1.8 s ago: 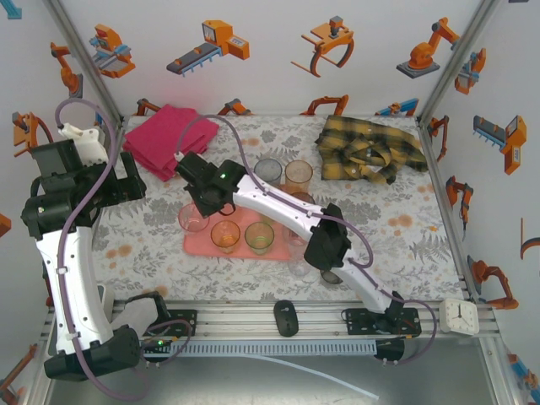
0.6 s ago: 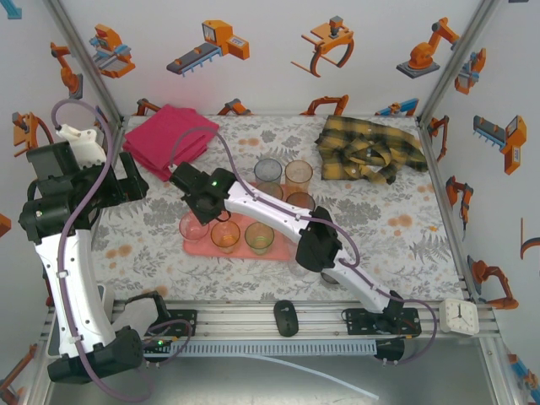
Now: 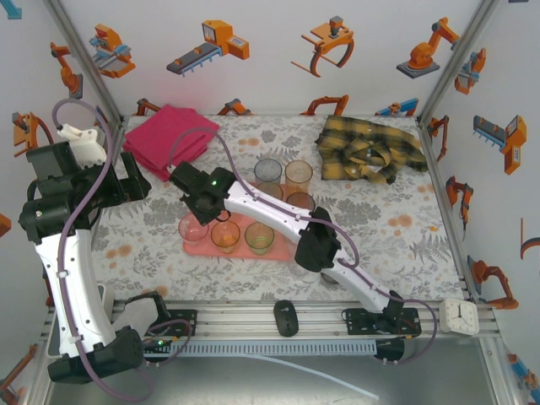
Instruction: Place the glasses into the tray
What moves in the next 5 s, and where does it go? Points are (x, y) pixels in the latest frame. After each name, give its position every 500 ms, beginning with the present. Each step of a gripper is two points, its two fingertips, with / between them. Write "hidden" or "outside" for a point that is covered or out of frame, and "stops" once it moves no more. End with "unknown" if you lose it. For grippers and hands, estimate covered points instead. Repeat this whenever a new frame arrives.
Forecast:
robot's left gripper: (106, 177)/(141, 170) (106, 177)/(141, 170) (106, 177)/(141, 170) (106, 177)/(141, 170) (110, 174)/(145, 170) (166, 154)/(193, 165) (273, 171)/(288, 199) (332, 213)/(341, 245) (350, 234)/(357, 261) (350, 236)/(356, 258) (346, 242)/(351, 260)
robot's right gripper: (199, 210)/(200, 209) (199, 212)/(201, 211) (196, 216)/(203, 211) (193, 211)/(204, 203) (205, 163)/(218, 156) (355, 170)/(369, 171) (403, 199)/(415, 203) (429, 213)/(439, 219) (427, 213)/(437, 218) stops

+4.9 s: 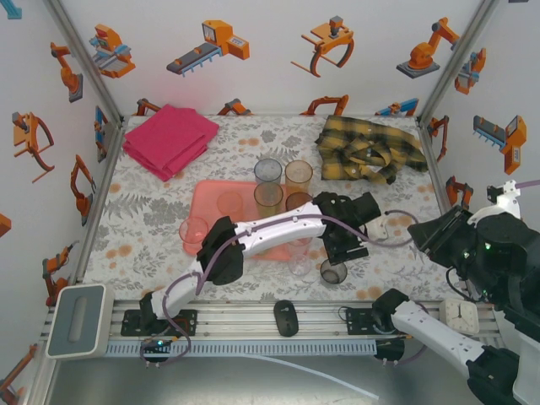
small smoky gray glass: (332, 273) (332, 273) (335, 271) (338, 267) (341, 260) (340, 250) (330, 225) (304, 200) (248, 187) (203, 177) (202, 184)
robot's left gripper: (346, 242)/(351, 260) (345, 252)/(349, 265) (346, 253)/(348, 262) (347, 254)/(348, 258) (353, 246)/(354, 250) (349, 232)/(350, 236) (346, 210)/(347, 215) (313, 171)/(315, 176) (224, 138)/(228, 142) (197, 154)/(201, 157) (193, 162)/(196, 164)
robot's right gripper: (426, 210)/(435, 216) (423, 208)/(433, 214) (421, 209)/(432, 214) (420, 205)/(430, 211) (425, 201)/(435, 206) (434, 190)/(444, 196) (429, 187)/(439, 192) (420, 186)/(431, 192) (392, 183)/(403, 189) (364, 180)/(376, 185) (363, 189)/(375, 194)

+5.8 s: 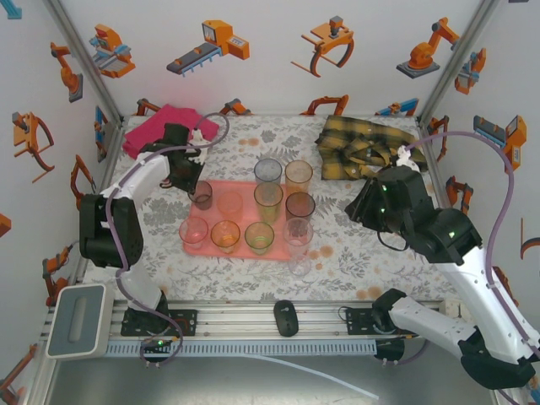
robot's left gripper: (197, 179)/(200, 181) (197, 186)/(202, 188) (194, 185)/(204, 189) (186, 169)/(202, 175) (169, 148)/(195, 160) (162, 146)/(192, 161) (161, 150)/(192, 165) (161, 153)/(192, 168) (162, 154)/(192, 169) stops
robot's right gripper: (357, 193)/(369, 198) (354, 194)/(367, 199) (352, 194)/(366, 199) (351, 203)/(365, 208) (335, 224)/(349, 226) (317, 249)/(331, 249) (313, 250)/(325, 251) (312, 250)/(323, 252) (314, 251)/(323, 252) (315, 252)/(323, 254) (318, 253)/(321, 253)

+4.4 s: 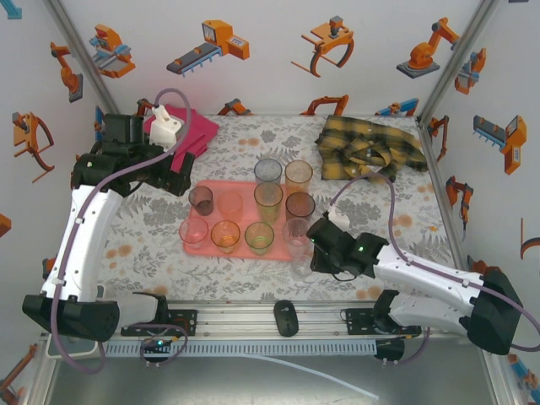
small clear glass: (302, 267) (306, 267) (308, 267) (318, 266) (299, 246) (273, 221) (251, 199) (243, 183) (235, 167) (234, 170) (233, 173)
robot's left gripper: (162, 155)/(193, 170) (162, 156)/(193, 171) (163, 157)/(193, 172) (163, 157)/(194, 171) (157, 153)/(189, 167) (146, 154)/(179, 162) (129, 155)/(163, 157) (138, 162)/(169, 164) (142, 170)/(173, 172) (144, 173)/(174, 174) (145, 174)/(175, 175)
robot's right gripper: (315, 251)/(323, 253) (317, 253)/(321, 254) (321, 253)/(322, 253) (333, 253)/(333, 253) (330, 238)/(330, 238) (307, 214)/(307, 214) (254, 172)/(254, 172) (244, 154)/(244, 154) (239, 145)/(239, 145) (238, 152)/(238, 152) (239, 157)/(239, 157)

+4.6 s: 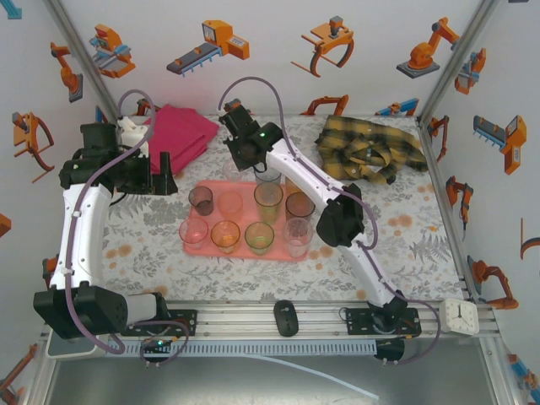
small clear glass: (234, 171) (233, 173) (232, 175) (227, 174) (224, 176) (226, 179) (229, 182) (233, 185) stops
robot's right gripper: (239, 153)/(239, 153) (239, 158)/(239, 158) (237, 159)/(237, 159) (233, 155)/(233, 155) (227, 158)/(227, 158) (230, 161)/(230, 161) (230, 165)/(230, 165) (232, 166)/(233, 166) (234, 170)/(235, 169) stops

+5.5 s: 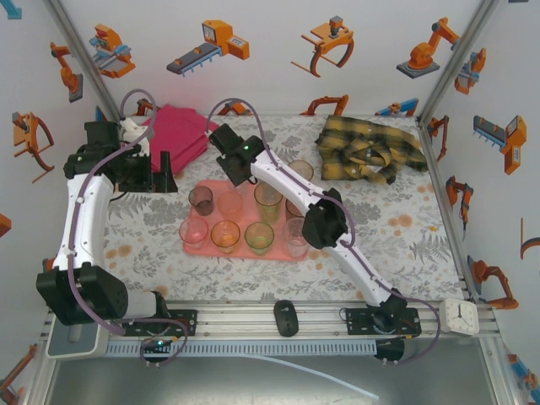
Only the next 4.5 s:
robot's left gripper: (146, 174)/(175, 175) (145, 170)/(174, 171) (145, 169)/(175, 169) (140, 158)/(170, 160) (140, 162)/(170, 164) (144, 172)/(173, 175) (139, 174)/(169, 173) (109, 174)/(137, 159) (113, 185)/(140, 171) (122, 201)/(148, 188)
robot's right gripper: (233, 171)/(241, 165) (230, 170)/(239, 165) (228, 167)/(238, 161) (223, 149)/(234, 143) (240, 116)/(255, 111) (251, 144)/(266, 139) (294, 144)/(311, 144) (348, 143)/(374, 150) (359, 155)/(391, 166) (366, 169)/(401, 176)

